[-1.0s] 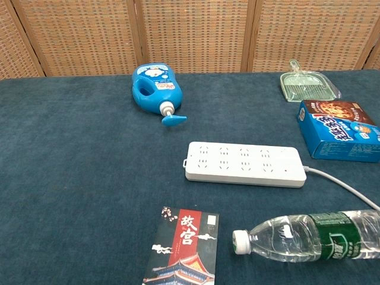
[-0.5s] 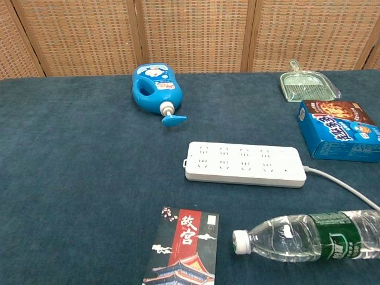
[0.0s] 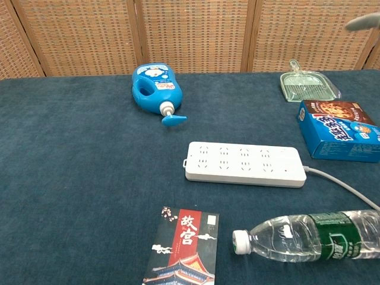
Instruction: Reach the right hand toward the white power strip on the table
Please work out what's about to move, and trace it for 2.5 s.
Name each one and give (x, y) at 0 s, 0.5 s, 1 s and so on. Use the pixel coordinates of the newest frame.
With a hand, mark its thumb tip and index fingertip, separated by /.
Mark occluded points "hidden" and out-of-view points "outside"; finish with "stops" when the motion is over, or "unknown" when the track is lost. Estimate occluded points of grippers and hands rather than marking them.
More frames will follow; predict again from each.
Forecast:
silver and black robot hand: (379, 55)/(347, 27) (312, 132)/(282, 126) (307, 151)/(283, 149) (306, 159)/(283, 158) (305, 163)/(281, 162) (302, 115)/(276, 112)

